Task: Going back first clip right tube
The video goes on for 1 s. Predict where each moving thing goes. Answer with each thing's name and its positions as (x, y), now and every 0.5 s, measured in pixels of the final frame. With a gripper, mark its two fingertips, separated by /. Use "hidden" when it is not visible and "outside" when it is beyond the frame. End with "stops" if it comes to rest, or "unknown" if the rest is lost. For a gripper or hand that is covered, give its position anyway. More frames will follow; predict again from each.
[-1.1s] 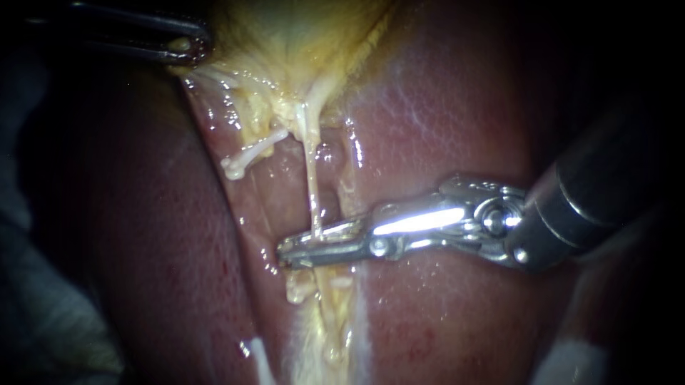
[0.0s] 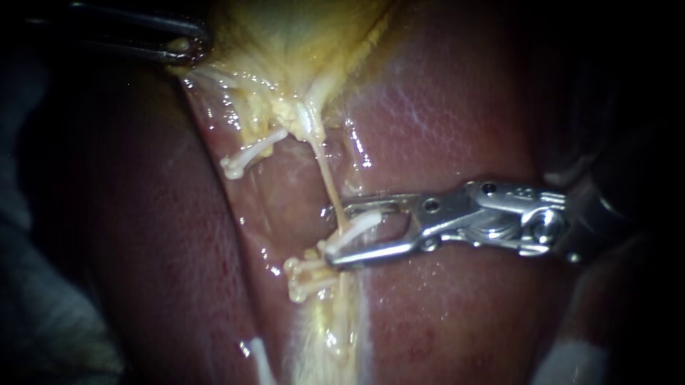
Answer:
white surgical clip: (350, 232) (325, 238) (330, 243)
left gripper: (207, 34)/(200, 58) (209, 37)/(203, 60) (223, 48)/(215, 72)
right gripper: (324, 210)/(329, 260) (389, 179)/(390, 243) (397, 185)/(399, 252)

